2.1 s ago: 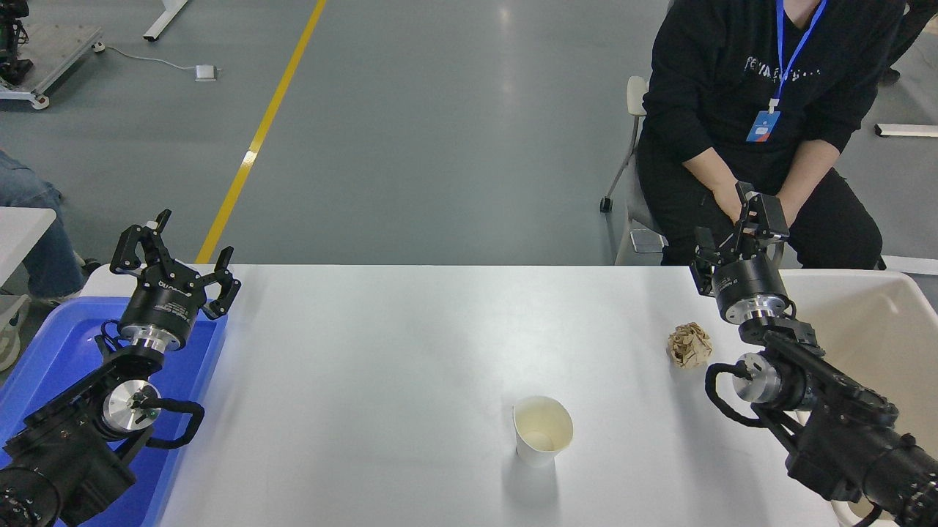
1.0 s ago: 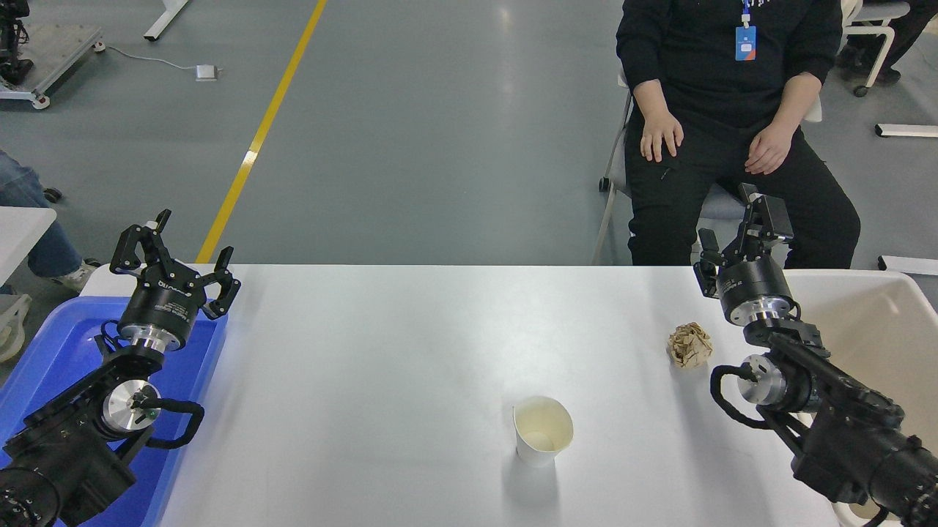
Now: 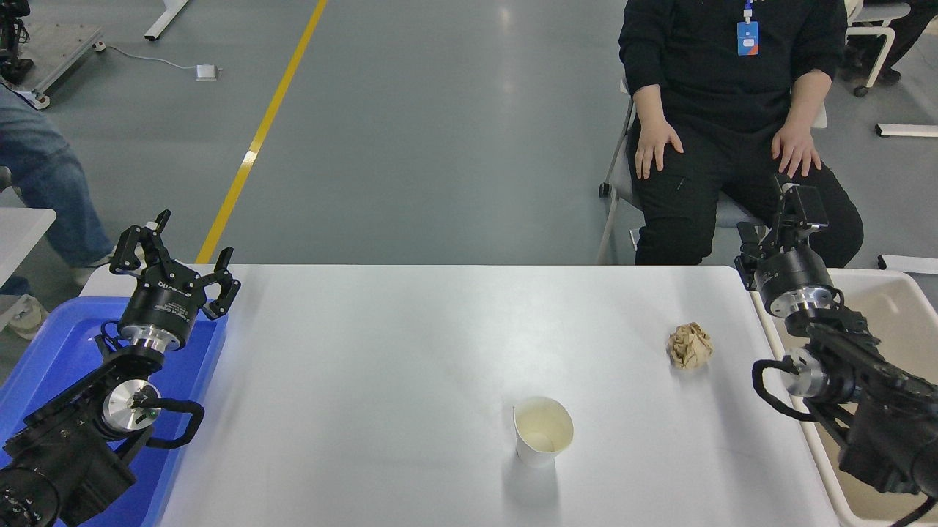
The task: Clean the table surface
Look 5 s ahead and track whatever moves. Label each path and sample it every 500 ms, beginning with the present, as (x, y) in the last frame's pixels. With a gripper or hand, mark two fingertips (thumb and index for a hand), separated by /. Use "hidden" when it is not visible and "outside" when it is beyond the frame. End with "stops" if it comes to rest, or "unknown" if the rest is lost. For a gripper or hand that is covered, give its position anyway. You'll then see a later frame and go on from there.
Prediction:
white paper cup: (542, 430) (542, 430) (542, 430) (542, 430) (542, 430) (542, 430) (542, 430) (547, 427) (554, 406) (563, 327) (620, 191)
left hand: (682, 151)/(660, 170) (695, 180)/(674, 200) (695, 181)/(674, 202) (690, 180)/(670, 199) (689, 180)/(668, 199) (689, 180)/(668, 199) (690, 180)/(670, 199) outside outside outside outside
right hand: (774, 157)/(781, 173) (794, 175)/(803, 197) (793, 174)/(803, 196) (793, 176)/(803, 196) (792, 180)/(803, 195) (793, 181)/(800, 196) (792, 180)/(799, 195) outside outside outside outside
robot's right gripper: (779, 174)/(745, 217) (744, 144)/(744, 188) (688, 149)/(723, 163) (614, 240)/(652, 219) (557, 347)/(584, 306) (539, 416)/(560, 370) (543, 430)/(561, 395) (554, 419)/(554, 419) (560, 415)/(560, 415) (563, 347)/(563, 347) (614, 198)/(614, 198)

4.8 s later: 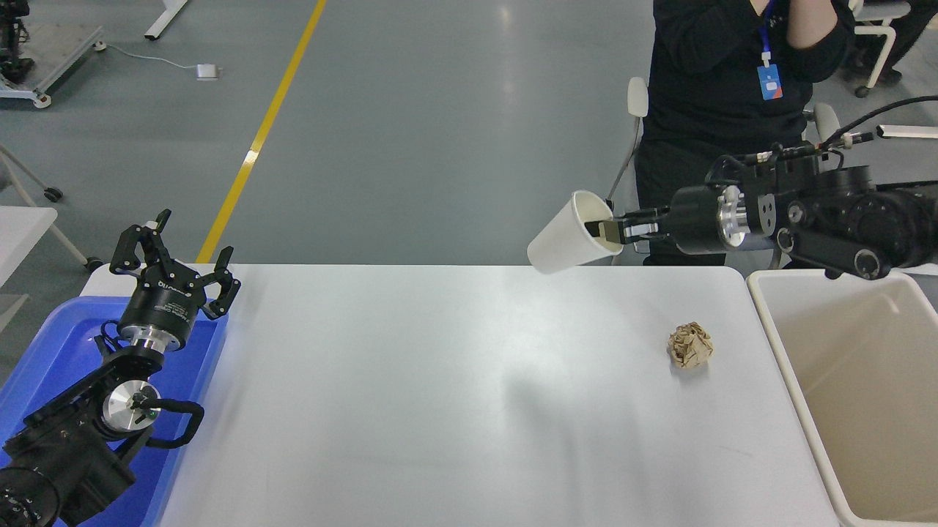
white paper cup: (575, 234) (715, 108) (904, 155) hidden hidden (887, 375) (878, 385) hidden hidden hidden hidden
robot's right gripper: (574, 247)/(574, 247) (725, 110)/(725, 110) outside outside outside (912, 375)/(912, 375) (882, 398)/(882, 398) (879, 370)/(922, 409) (924, 328)/outside (916, 205)/(925, 262) (882, 39)/(849, 108)

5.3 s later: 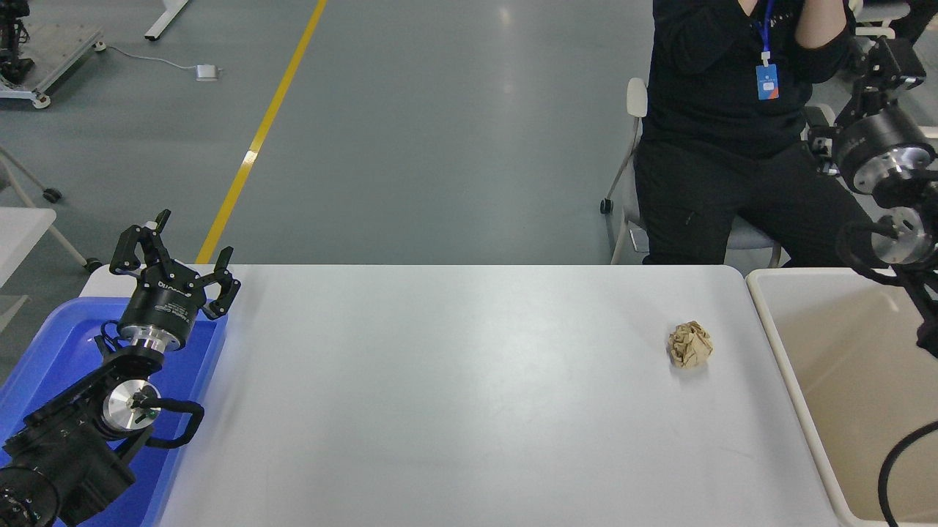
robot's right gripper: (865, 28)/(819, 93) (794, 132)/(749, 180) (767, 206)/(725, 247) (784, 188)/(746, 232) (720, 202)/(741, 238) (701, 279)/(749, 274) (659, 323)/(702, 307) (665, 344)/(709, 329) (662, 347)/(706, 333) (667, 348)/(712, 335) (661, 345)/(699, 334)

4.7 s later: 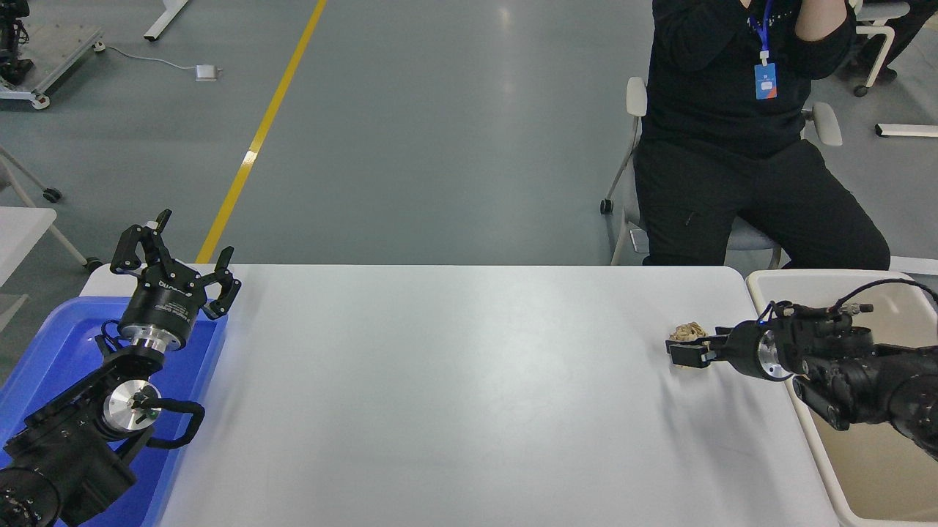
crumpled brown paper ball: (689, 346) (686, 346) (677, 354) (679, 334) (696, 239) (774, 149) hidden hidden (920, 370) (897, 384) hidden
left hand: outside outside (762, 3)/(771, 13) (705, 168)/(705, 187) stops
right hand: outside outside (840, 15)/(854, 10) (812, 180)/(816, 195) stops
robot's right gripper: (664, 349)/(708, 335) (662, 347)/(693, 337) (675, 355)/(675, 355) (678, 331)/(678, 331) (695, 241)/(695, 241) (777, 143)/(777, 143) outside outside outside (907, 382)/(907, 382) (908, 351)/(936, 404)

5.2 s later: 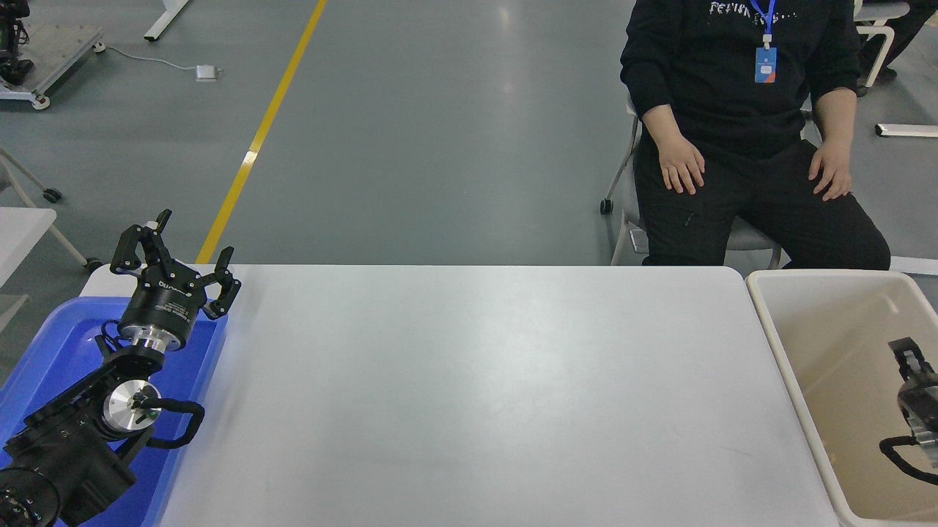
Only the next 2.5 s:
left hand: (703, 168)/(702, 186) (717, 187)/(704, 208) (762, 169)/(761, 185) (819, 107)/(838, 121) (858, 61)/(905, 80) (876, 83)/(919, 94)
right hand: (811, 179)/(815, 193) (777, 194)/(780, 212) (747, 211)/(747, 229) (741, 228)/(740, 245) (745, 250)/(744, 267) (749, 259)/(747, 274)
robot's right gripper: (906, 350)/(935, 405) (921, 294)/(930, 352) outside/(927, 176) outside/(893, 34) (877, 57)/(816, 110) (794, 157)/(746, 199)

